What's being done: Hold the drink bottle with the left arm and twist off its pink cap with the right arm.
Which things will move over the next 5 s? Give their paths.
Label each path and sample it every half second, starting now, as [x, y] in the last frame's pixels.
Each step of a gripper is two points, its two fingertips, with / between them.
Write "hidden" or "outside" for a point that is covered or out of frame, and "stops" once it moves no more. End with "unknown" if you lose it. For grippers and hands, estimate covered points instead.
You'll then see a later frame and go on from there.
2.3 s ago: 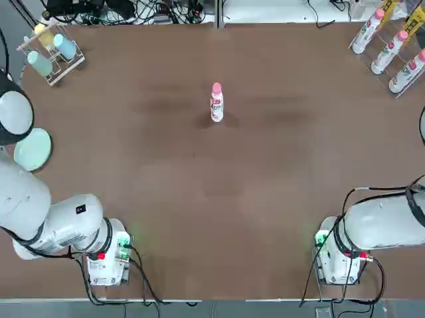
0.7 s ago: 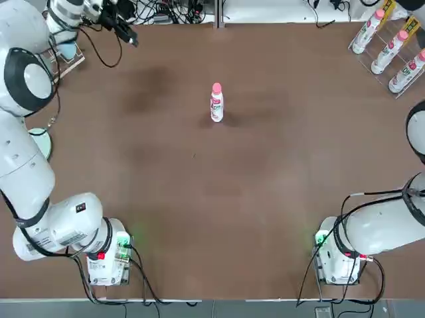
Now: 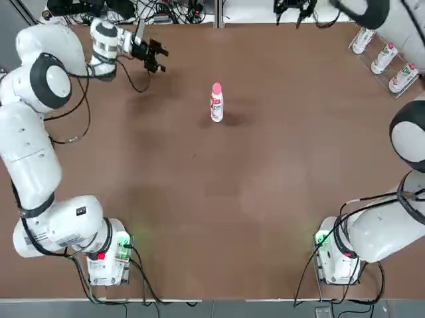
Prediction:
left gripper: [165, 70]/[169, 54] [186, 95]/[188, 79] [196, 104]/[199, 86] [204, 107]/[207, 89] [212, 109]/[213, 90] [215, 111]/[217, 93] [218, 113]/[219, 95] [221, 114]/[221, 98] [222, 112]/[221, 99] stops
right gripper: [278, 26]/[297, 29] [244, 52]/[262, 57] [224, 70]/[241, 75] [211, 82]/[228, 87] [209, 87]/[225, 91] [210, 88]/[226, 91] [211, 88]/[225, 91] [212, 88]/[224, 91] stops

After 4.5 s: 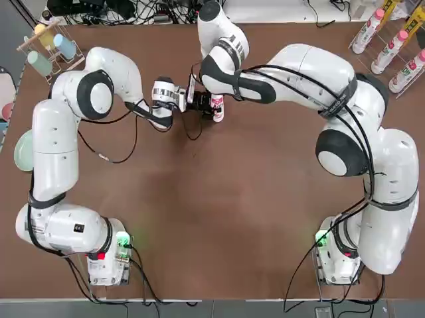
right gripper: [212, 87]/[222, 89] [212, 87]/[222, 89] [212, 87]/[221, 89] [212, 87]/[221, 89] [212, 87]/[221, 88] [212, 88]/[221, 87] [212, 88]/[221, 86] [212, 87]/[220, 85] [212, 87]/[220, 84] stops

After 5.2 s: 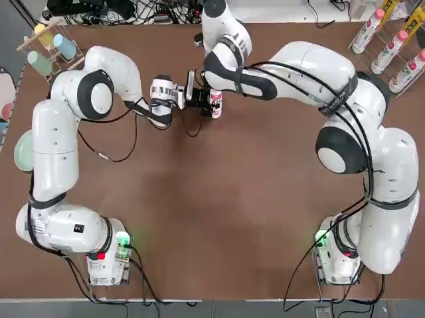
pink bottle cap: hidden hidden [218, 82] [218, 80] [224, 73] [248, 55] [257, 64] [252, 87] [251, 92] stops
left gripper: [219, 106]/[218, 97] [220, 106]/[219, 97] [220, 105]/[219, 96] [220, 105]/[219, 96] [218, 108]/[218, 91] [215, 107]/[216, 87] [204, 104]/[206, 84] [168, 93]/[170, 72] [135, 83]/[138, 65] [112, 59]/[113, 44] [103, 41]/[100, 28]
right gripper: [215, 87]/[219, 81] [218, 87]/[218, 79] [219, 85]/[218, 78] [220, 84]/[217, 77] [225, 74]/[221, 70] [251, 55]/[244, 54] [260, 65]/[253, 65] [260, 75]/[249, 78] [262, 71]/[250, 74] [279, 48]/[266, 53] [301, 27]/[285, 36]

